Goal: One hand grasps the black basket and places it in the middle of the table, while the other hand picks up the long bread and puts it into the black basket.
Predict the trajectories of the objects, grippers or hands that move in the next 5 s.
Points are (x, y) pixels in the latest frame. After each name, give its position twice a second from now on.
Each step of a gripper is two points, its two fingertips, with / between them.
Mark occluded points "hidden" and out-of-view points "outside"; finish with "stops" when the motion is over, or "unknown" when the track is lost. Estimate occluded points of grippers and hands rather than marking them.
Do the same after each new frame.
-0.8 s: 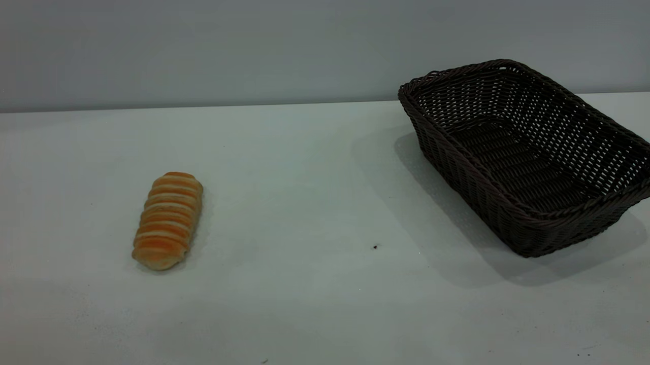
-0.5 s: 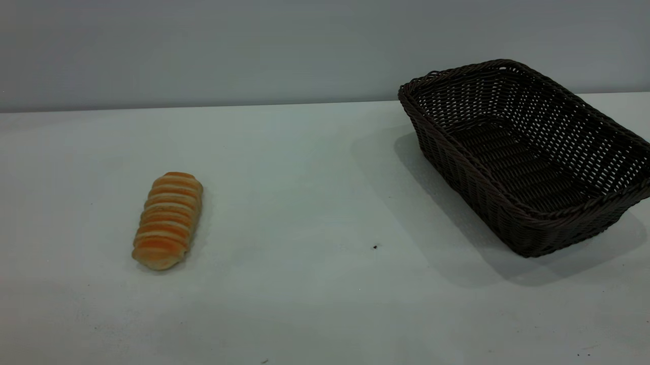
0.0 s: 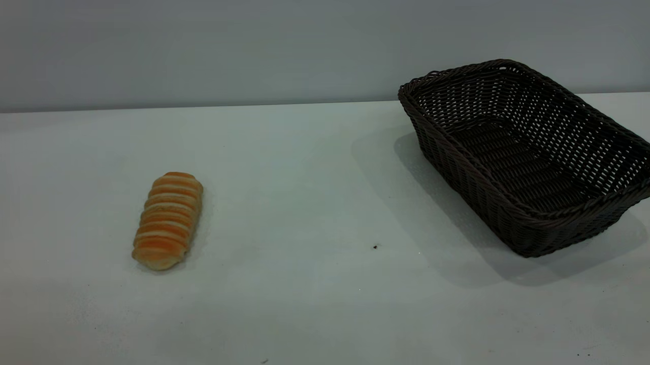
black wicker basket: (527, 156) (527, 156) (527, 156) (527, 156) (527, 156) (524, 153) (506, 137) (481, 129) (424, 153) (367, 176) (351, 182)
right gripper: outside outside outside outside outside (593, 160)/(638, 200) (579, 165)/(603, 196) (559, 170)/(568, 192) (520, 173)/(534, 186) (481, 176)/(499, 181) (493, 62)/(523, 65)

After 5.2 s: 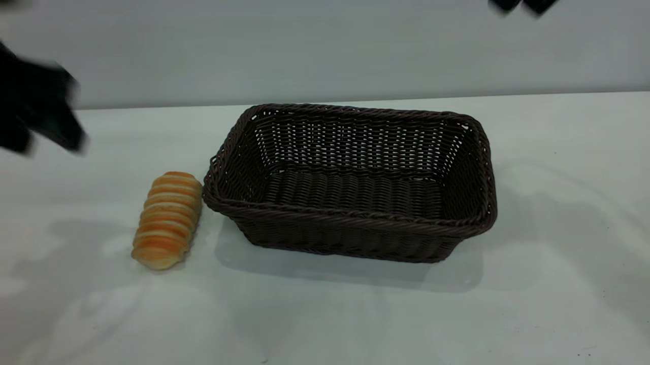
long ridged bread: (168, 220) (168, 220) (165, 194) (171, 75) (305, 127) (351, 193) stops
left gripper: (23, 152)/(78, 149) (135, 205)/(178, 204) (149, 182)/(179, 185) (152, 62)/(182, 64) (287, 107)/(314, 107) (323, 158)/(356, 161) outside outside outside outside outside

